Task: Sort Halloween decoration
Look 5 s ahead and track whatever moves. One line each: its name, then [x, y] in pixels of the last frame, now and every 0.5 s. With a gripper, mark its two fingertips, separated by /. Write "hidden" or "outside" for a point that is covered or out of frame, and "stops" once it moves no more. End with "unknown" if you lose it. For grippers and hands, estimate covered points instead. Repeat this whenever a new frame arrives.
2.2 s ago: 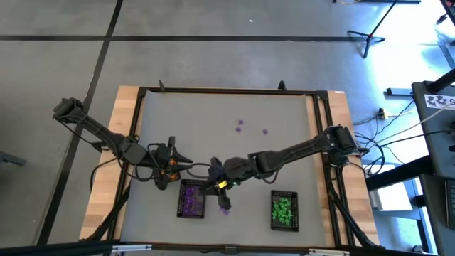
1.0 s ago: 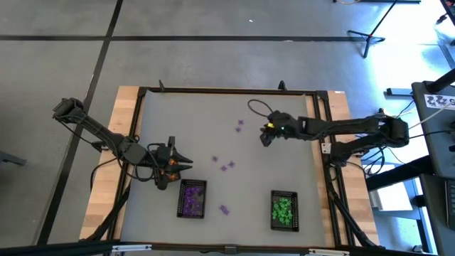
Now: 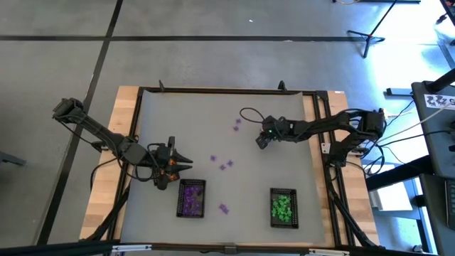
purple toy spider: [222, 207] [222, 207] [222, 207] [222, 207] [222, 207] hidden hidden hidden hidden [196, 193] [195, 193]
robot's right gripper: [260, 135]/[266, 130] [254, 135]/[255, 134] [236, 147]/[236, 147] [226, 188]/[225, 181] [223, 207]/[221, 199] [226, 204]/[225, 197] [225, 196]/[225, 196] [205, 200]/[205, 200] [203, 199]/[203, 191] [226, 208]/[225, 200] [230, 207]/[229, 199]

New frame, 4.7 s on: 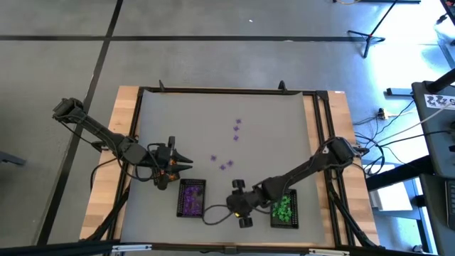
purple toy spider: hidden hidden [225, 201] hidden hidden hidden hidden [199, 203] [196, 203] stops
robot's right gripper: [230, 211]/[229, 203] [229, 206]/[229, 199] [228, 202]/[228, 201] [220, 202]/[220, 202] [221, 203]/[221, 196] [224, 196]/[224, 195] [217, 198]/[217, 198] [197, 209]/[197, 209] [198, 201]/[197, 194] [210, 179]/[211, 174] [213, 175]/[213, 172]

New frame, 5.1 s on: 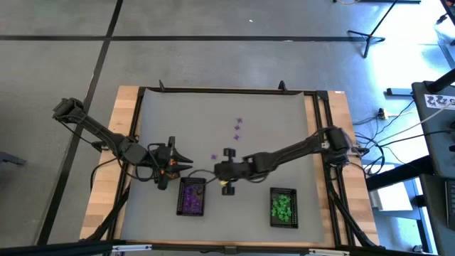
purple toy spider: hidden [230, 162] [230, 162] [230, 162] [230, 162] hidden [193, 190] stops
robot's right gripper: [215, 174]/[215, 171] [229, 159]/[229, 156] [230, 162]/[233, 155] [230, 165]/[233, 157] [229, 162]/[229, 161] [211, 178]/[211, 178] [201, 185]/[201, 184] [196, 193]/[196, 183] [206, 175]/[207, 167] [222, 166]/[224, 160] [223, 169]/[224, 163]

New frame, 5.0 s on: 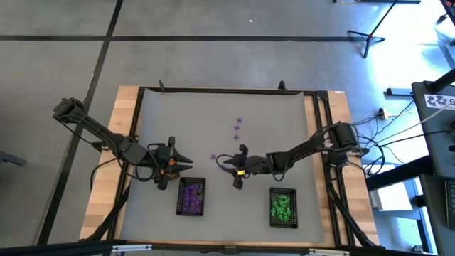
purple toy spider: [223, 166] hidden [223, 166] hidden hidden [197, 194] stops
robot's right gripper: [223, 169]/[224, 163] [219, 172]/[220, 166] [223, 166]/[224, 160] [222, 164]/[222, 164] [208, 175]/[208, 175] [199, 188]/[199, 187] [200, 182]/[200, 173] [211, 157]/[212, 152] [215, 156]/[216, 150] [215, 157]/[216, 153] [216, 155]/[216, 154]

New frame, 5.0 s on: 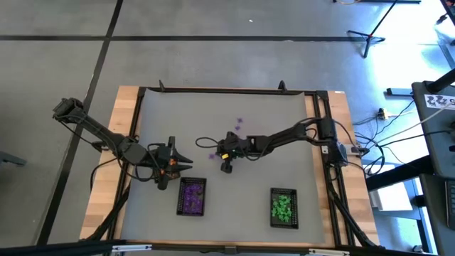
purple toy spider: [211, 156] [211, 156] [211, 156] hidden hidden [197, 198] stops
robot's right gripper: [216, 155]/[216, 154] [209, 165]/[209, 159] [211, 162]/[213, 151] [212, 156]/[212, 156] [205, 164]/[205, 164] [200, 198]/[199, 195] [208, 165]/[209, 156] [233, 131]/[235, 127] [235, 135]/[237, 131] [235, 139]/[237, 136] [232, 140]/[232, 140]

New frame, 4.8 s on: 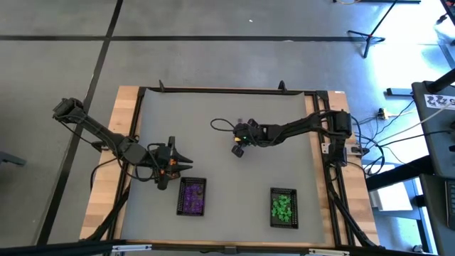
robot's right gripper: [235, 138]/[235, 138] [222, 147]/[222, 147] [233, 136]/[236, 132] [233, 138]/[239, 131] [235, 139]/[235, 138] [228, 144]/[228, 144] [207, 174]/[207, 174] [195, 191]/[195, 189] [197, 186]/[196, 177] [204, 174]/[203, 166] [213, 166]/[213, 158]

